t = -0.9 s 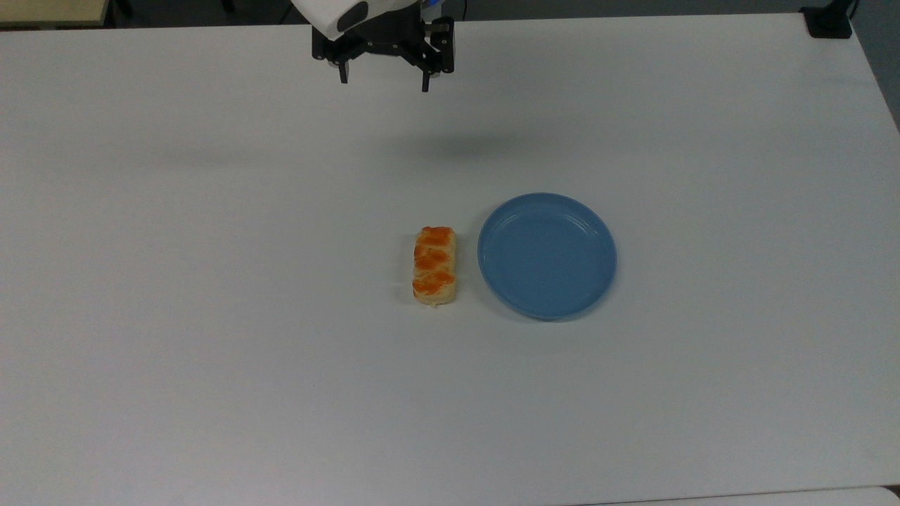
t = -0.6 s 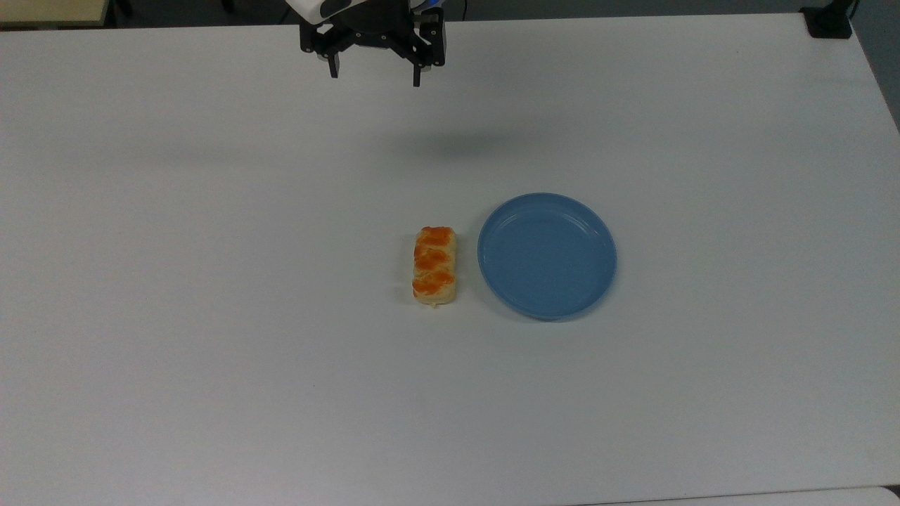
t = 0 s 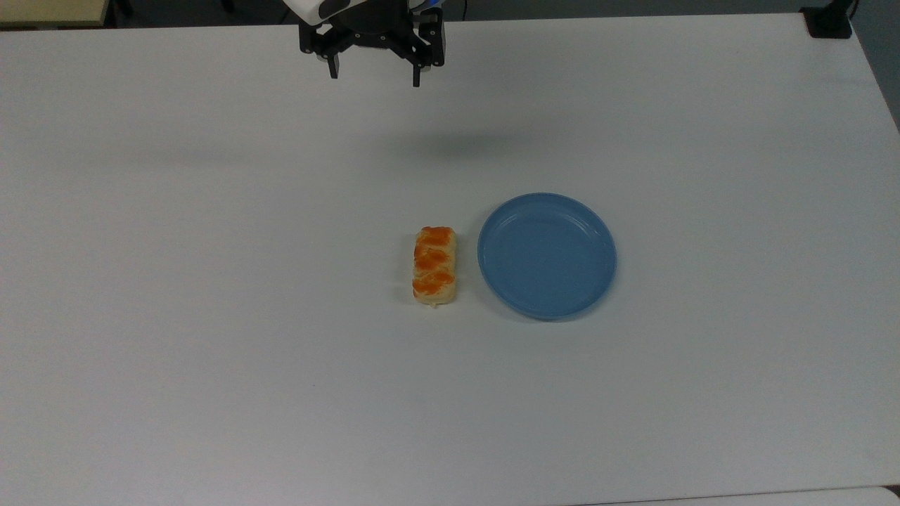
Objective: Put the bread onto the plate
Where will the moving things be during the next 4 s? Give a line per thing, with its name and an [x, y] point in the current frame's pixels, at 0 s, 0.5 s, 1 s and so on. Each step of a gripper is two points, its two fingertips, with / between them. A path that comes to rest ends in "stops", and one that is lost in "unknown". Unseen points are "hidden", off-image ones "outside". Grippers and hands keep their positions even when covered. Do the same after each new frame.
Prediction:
golden bread loaf: [435, 266] [435, 266] [435, 266] [435, 266] [444, 265] [496, 258] [537, 253] [549, 254] [547, 254]
black two-finger gripper: [335, 79]/[416, 87] [335, 79]/[416, 88] [334, 107]/[417, 116] [356, 232]/[429, 235] [421, 269]/[470, 269] [474, 259]/[517, 258] [516, 253]/[559, 250] [500, 223]/[560, 222] [450, 169]/[526, 173]

